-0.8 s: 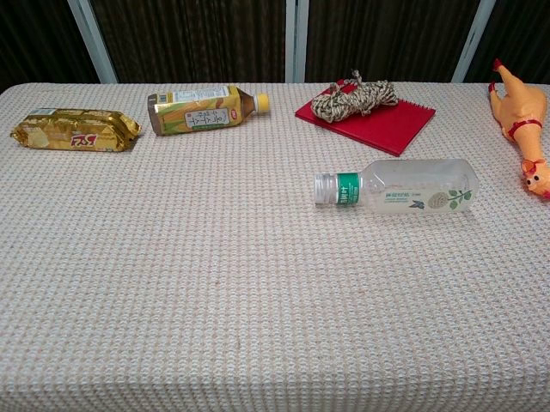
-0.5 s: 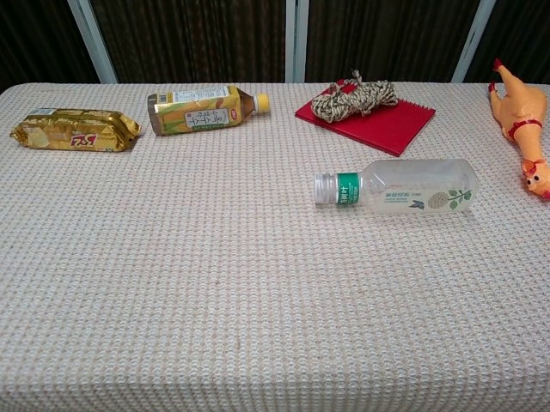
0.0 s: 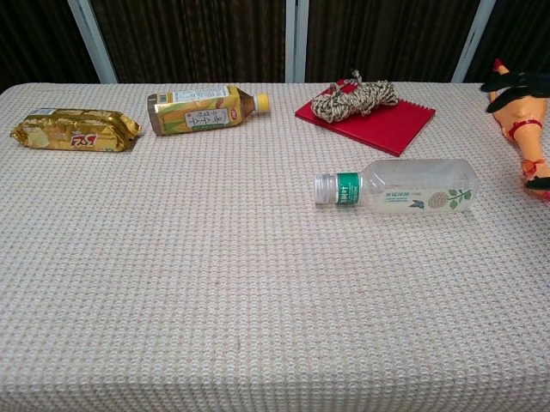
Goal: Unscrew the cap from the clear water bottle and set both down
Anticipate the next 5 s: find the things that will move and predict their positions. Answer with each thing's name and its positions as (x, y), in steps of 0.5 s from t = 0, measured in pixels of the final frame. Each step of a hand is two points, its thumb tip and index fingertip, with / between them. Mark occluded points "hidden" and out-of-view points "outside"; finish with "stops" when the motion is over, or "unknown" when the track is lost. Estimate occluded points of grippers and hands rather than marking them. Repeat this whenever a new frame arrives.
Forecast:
clear plastic bottle with green label: (401, 187) (401, 187) (388, 178) (362, 161) (254, 109) (224, 103) (227, 105) (225, 110) (225, 109) stops
white translucent bottle cap: (321, 189) (321, 189) (308, 176) (278, 149) (155, 69) (125, 57) (126, 59) (125, 68) (125, 66) (123, 65) (124, 61)
left robot hand: outside outside outside outside (46, 86)/(39, 0) (109, 83)/(112, 0) (117, 80)/(123, 0) (121, 67)/(128, 0) (121, 74)/(128, 0) (121, 75)/(128, 0) (117, 85)/(133, 14)
right robot hand: (527, 185)/(487, 110) (415, 213)/(387, 158) (395, 198)/(370, 150) (364, 176)/(340, 133) (260, 124)/(243, 70) (230, 117)/(215, 65) (232, 119)/(219, 67) (231, 125)/(215, 73) (231, 124)/(215, 73) (230, 124)/(214, 72) (232, 121)/(217, 69)

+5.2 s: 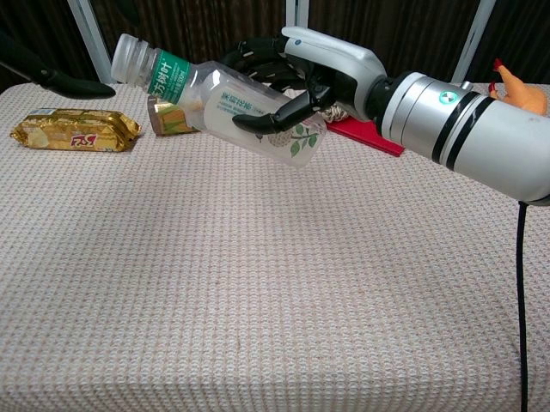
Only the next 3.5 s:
clear plastic bottle with green label: (229, 105) (226, 104) (226, 104) (226, 100) (243, 106) (322, 113) (338, 123) (321, 159)
white translucent bottle cap: (125, 58) (120, 55) (120, 52) (119, 45) (104, 41) (94, 140) (127, 217) (127, 217)
left robot hand: (114, 93)/(136, 23) (119, 81)/(139, 29) (121, 76)/(141, 34) (119, 70)/(137, 27) (107, 65)/(122, 22) (89, 156)/(112, 122) (95, 211)/(130, 159) (34, 152)/(69, 72)
right robot hand: (233, 119)/(218, 67) (231, 119)/(215, 66) (231, 118)/(216, 65) (232, 115)/(217, 61) (250, 121)/(233, 68) (324, 128)/(301, 79) (341, 140)/(317, 92) (339, 178)/(315, 132)

